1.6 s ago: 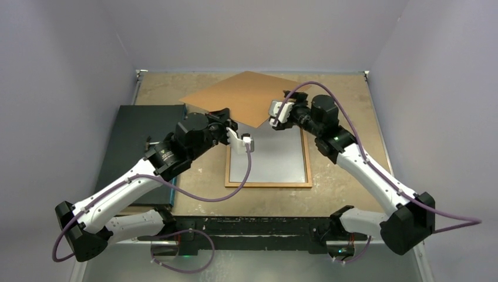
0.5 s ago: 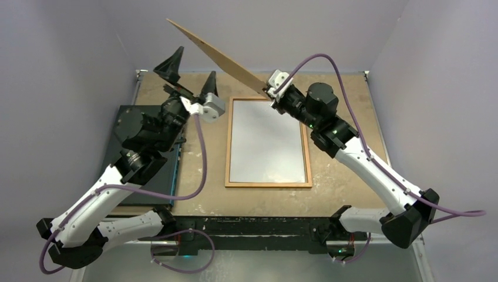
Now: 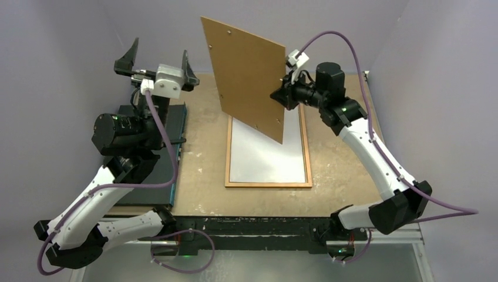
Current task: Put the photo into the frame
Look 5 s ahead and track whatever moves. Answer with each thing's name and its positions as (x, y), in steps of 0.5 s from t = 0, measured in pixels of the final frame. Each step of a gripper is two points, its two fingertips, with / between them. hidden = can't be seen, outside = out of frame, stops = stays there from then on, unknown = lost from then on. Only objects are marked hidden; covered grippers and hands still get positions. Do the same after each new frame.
brown backing board: (247, 79) (254, 99) (262, 119) (270, 138) (262, 154) (259, 155) (262, 145) (265, 133) (267, 136) (266, 142) (265, 146)
robot's left gripper: (139, 36)/(185, 48) (160, 57)/(190, 68) (182, 100)/(202, 112) (200, 123)/(215, 135) (211, 140)/(220, 148) (212, 148)/(218, 154) (212, 150)/(218, 156) (211, 147)/(218, 153) (211, 145)/(220, 153) (217, 136)/(227, 143) (221, 148)/(225, 151)
robot's right gripper: (270, 94)/(270, 94) (283, 110)/(283, 110) (291, 124)/(291, 124) (291, 138)/(291, 138) (288, 147)/(289, 149) (286, 149)/(287, 150) (289, 137)/(289, 137) (290, 116)/(290, 116) (295, 124)/(295, 124) (294, 131)/(295, 131) (292, 138)/(295, 142)

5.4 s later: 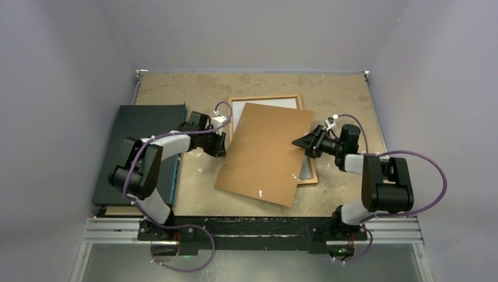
brown backing board: (265, 151) (267, 149) (277, 131) (279, 131) (279, 132) (277, 134) (274, 136) (270, 137) (267, 138) (266, 141) (265, 144)
robot's left gripper: (224, 153)/(226, 155) (226, 159)/(228, 160) (221, 150)/(227, 152) (222, 146)/(227, 148) (222, 146)/(226, 148) stops
robot's right gripper: (292, 142)/(294, 147) (290, 144)/(290, 144) (299, 117)/(299, 117) (303, 113)/(303, 113) (302, 118)/(302, 118) (296, 120)/(296, 120) (293, 124)/(293, 124) (288, 124)/(288, 124) (284, 124)/(285, 125) (274, 129)/(289, 132) (278, 133)/(298, 135)

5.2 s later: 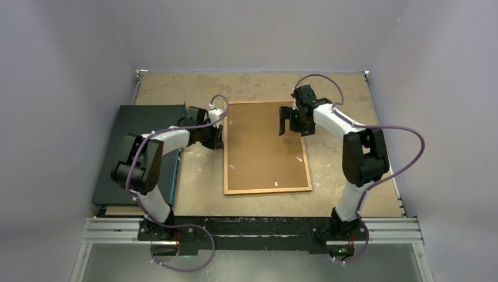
robot's right gripper: (281, 134)/(301, 135) (281, 118)/(297, 120) (249, 138)/(253, 138) (233, 161)/(240, 160) (230, 168)/(236, 166) (227, 168)/(233, 167) (225, 169)/(231, 168) (224, 167)/(229, 166) (225, 165)/(232, 164) (228, 171)/(235, 170) (224, 171)/(229, 169)

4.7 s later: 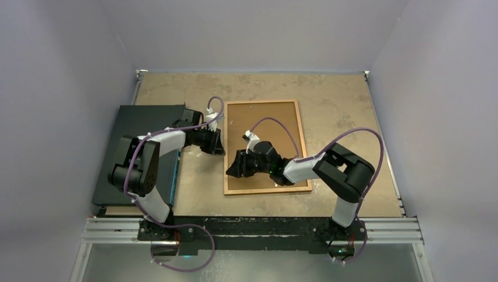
robot's left gripper: (223, 153)/(225, 153) (224, 153)/(225, 153) (224, 152)/(225, 153) (224, 152)/(225, 153) (224, 152)/(225, 153) (224, 152)/(225, 152) (224, 152)/(225, 152) (223, 153)/(224, 154) (220, 123)/(225, 124) (223, 127)/(227, 127) (225, 127)/(227, 127)
robot's right gripper: (226, 172)/(233, 170) (222, 169)/(228, 168) (221, 168)/(227, 166) (224, 168)/(230, 166) (223, 169)/(229, 167) (223, 168)/(228, 166) (222, 168)/(227, 166) (220, 164)/(226, 162) (235, 122)/(243, 122) (229, 121)/(237, 122) (228, 124)/(235, 124)

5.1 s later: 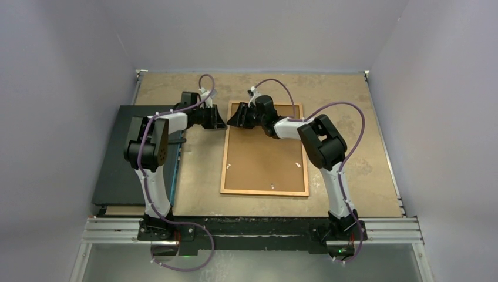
robot's left gripper: (225, 127)/(227, 127) (226, 127)/(227, 127) (226, 127)/(227, 127) (225, 127)/(226, 127) (224, 126)/(225, 126) (224, 127)/(225, 127) (224, 127)/(225, 127) (224, 127)/(225, 127) (221, 129)/(223, 129) (209, 129)/(213, 132) (217, 153)/(219, 157)
robot's right gripper: (228, 123)/(235, 124) (229, 120)/(235, 121) (226, 120)/(232, 121) (224, 120)/(229, 121) (224, 122)/(229, 121) (226, 117)/(230, 115) (225, 121)/(229, 119) (223, 123)/(227, 121) (220, 129)/(223, 126) (257, 94)/(271, 95) (291, 117)/(307, 126)

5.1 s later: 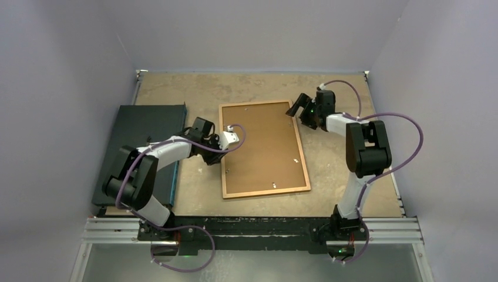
brown backing board: (261, 146) (270, 141) (267, 133) (266, 131) (266, 131) (269, 132) (281, 136) stops
wooden picture frame: (261, 146) (270, 141) (267, 133) (266, 131) (266, 131) (269, 132) (281, 136) stops
robot's left gripper: (218, 157)/(220, 162) (247, 170)/(248, 176) (249, 159)/(254, 173) (203, 103)/(216, 110) (209, 123)/(213, 124) (216, 132)/(217, 132) (222, 148)/(224, 149) (226, 139)/(230, 139) (229, 142)/(230, 142) stops
robot's right gripper: (287, 113)/(301, 122) (254, 95)/(269, 100) (247, 102)/(262, 106) (264, 79)/(283, 84) (250, 101)/(267, 106) (241, 118)/(258, 122) (236, 137)/(252, 139) (232, 138)/(244, 139) (230, 139)/(239, 139) (229, 141)/(236, 141) (229, 141)/(236, 141)

